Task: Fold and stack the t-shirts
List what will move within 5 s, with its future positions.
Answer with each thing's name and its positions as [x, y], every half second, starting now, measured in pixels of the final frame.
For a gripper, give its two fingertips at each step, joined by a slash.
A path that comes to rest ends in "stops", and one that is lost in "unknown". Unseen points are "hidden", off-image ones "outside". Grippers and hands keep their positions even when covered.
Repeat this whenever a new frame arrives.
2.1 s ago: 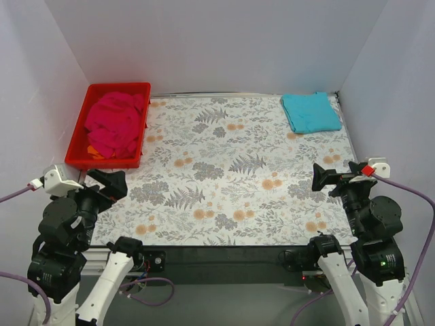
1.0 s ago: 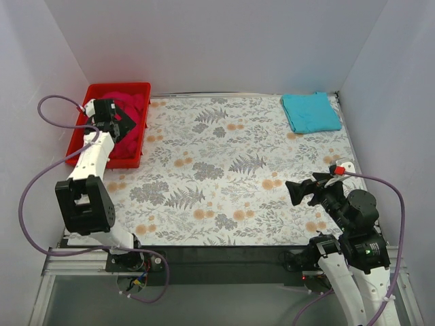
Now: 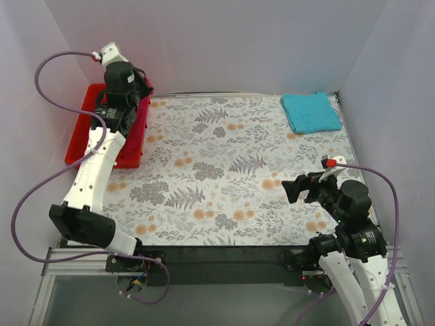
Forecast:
magenta t-shirt: [126, 126] [215, 134] [245, 185] [208, 185] stops
robot's left gripper: [142, 81]/[145, 79] [249, 64]/[252, 64] [218, 120]/[221, 119] [170, 146]/[186, 139] [226, 163]/[243, 161] [235, 168]/[249, 166] [236, 169]/[240, 168] [235, 173]/[243, 171] [236, 167]/[248, 164] [236, 172]/[243, 170] [231, 175]/[234, 174]
robot's right gripper: [282, 180]/[307, 173] [291, 167]/[319, 161] [293, 167]/[321, 159] [273, 179]/[293, 173] [277, 188]/[298, 186] [277, 194]/[298, 193] [276, 193]/[296, 192] [275, 194]/[296, 193] [275, 194]/[295, 192] [273, 195]/[293, 193] [264, 190]/[280, 188]

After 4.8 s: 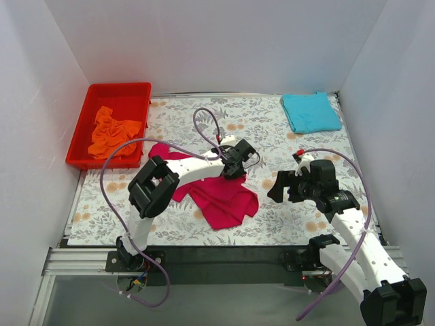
magenta t-shirt: [205, 185] [206, 186] [206, 187] [206, 186] [206, 186] [206, 186] [206, 185] [207, 184] [207, 182] [203, 177] [206, 149]
robot's left gripper: [235, 175]/[238, 175] [218, 181]/[220, 181] [216, 191]/[218, 190] [218, 189]/[220, 188] [215, 191]/[222, 188] [212, 194]/[221, 189] [215, 193]/[220, 190] [208, 168]/[210, 167] [193, 138]/[195, 137] [181, 127]/[184, 126] [155, 75]/[158, 73]
robot's right gripper: [268, 193]/[286, 191] [248, 186]/[261, 185] [227, 186]/[238, 186] [221, 184]/[228, 183] [230, 177]/[231, 177] [231, 177]/[233, 176] [232, 176]/[234, 176] [237, 171]/[248, 170] [245, 190]/[260, 187] [252, 197]/[254, 196] [281, 130]/[283, 129]

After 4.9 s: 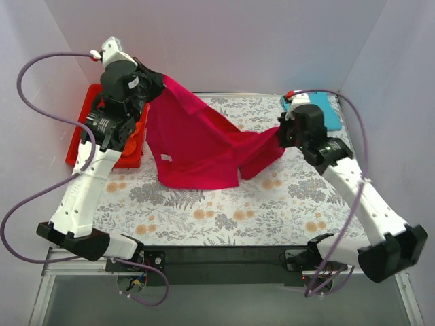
magenta t-shirt: [200, 143] [229, 173] [229, 176] [230, 179] [244, 189] [253, 195] [254, 195] [254, 195] [254, 195] [244, 166] [239, 168]
robot's left gripper: [160, 76]/[162, 74] [137, 145]/[139, 143] [138, 175]/[140, 172] [142, 173]/[144, 171] [144, 172]/[146, 170] [148, 173]/[150, 171] [150, 173]/[152, 171] [151, 173]/[153, 171] [151, 174]/[153, 172] [146, 143]/[148, 141] [82, 83]/[85, 81]
robot's right gripper: [276, 134]/[278, 134] [274, 195]/[289, 193] [258, 175]/[278, 168] [252, 173]/[264, 169] [276, 193]/[290, 194] [282, 165]/[298, 167] [280, 162]/[292, 161] [279, 154]/[289, 153] [278, 150]/[281, 150] [290, 127]/[292, 127] [361, 76]/[363, 76]

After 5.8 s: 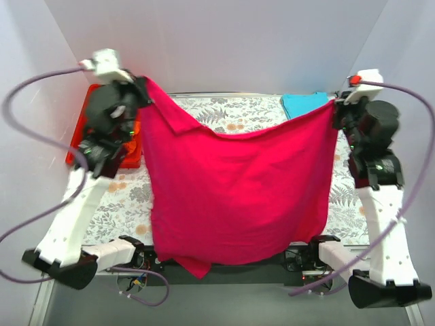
magenta t-shirt: [235, 186] [231, 182] [229, 176] [228, 172] [228, 171] [228, 172] [228, 173] [228, 178] [228, 185] stops
robot's left gripper: [141, 77]/[144, 76] [166, 103]/[168, 102] [168, 88]/[170, 87] [170, 85]/[172, 84] [171, 88]/[173, 87] [170, 78]/[172, 77] [171, 105]/[173, 104] [162, 113]/[164, 112] [165, 137]/[166, 136] [164, 151]/[166, 149] [153, 165]/[164, 153]
robot's right gripper: [335, 102]/[337, 101] [308, 132]/[309, 132] [305, 120]/[307, 120] [307, 118]/[309, 118] [308, 115]/[310, 115] [312, 116]/[313, 116] [311, 120]/[312, 120] [313, 128]/[314, 128] [312, 141]/[313, 141] [311, 155]/[318, 156] [308, 159]/[320, 165]

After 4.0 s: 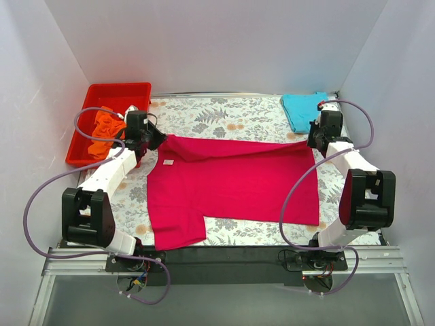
robot's left gripper: [165, 137]/[166, 136] [164, 151]/[166, 149] [153, 165]/[165, 153] [166, 166]/[182, 159] [171, 166]/[184, 162] [169, 174]/[181, 170] [160, 172]/[174, 164] [163, 187]/[171, 180] [160, 198]/[166, 191] [182, 168]/[194, 164] [188, 174]/[197, 176]
robot's right gripper: [312, 141]/[313, 141] [311, 155]/[318, 156] [308, 159]/[320, 165] [305, 161]/[313, 171] [305, 159]/[311, 168] [307, 163]/[308, 164] [316, 164]/[321, 169] [309, 170]/[318, 177] [299, 172]/[310, 177] [268, 175]/[281, 175] [260, 179]/[277, 178]

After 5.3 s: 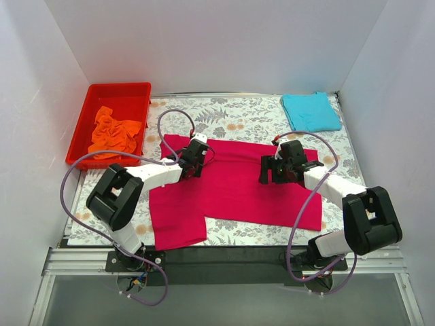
robot's left gripper: [187, 168]/[196, 170] [191, 165]/[193, 166] [184, 148]/[187, 149] [180, 142]/[195, 143] [177, 162]/[189, 154] [185, 164]/[193, 157] [189, 160]/[194, 155] [192, 158]/[194, 156] [193, 169]/[195, 167] [182, 186]/[193, 174] [167, 182]/[181, 169]
robot's right gripper: [260, 180]/[277, 179] [260, 180]/[277, 179] [260, 180]/[277, 179] [260, 180]/[277, 179] [260, 179]/[277, 178] [260, 179]/[277, 178] [260, 179]/[277, 178] [260, 179]/[277, 178] [261, 177]/[277, 175] [266, 176]/[284, 175] [278, 173]/[301, 175]

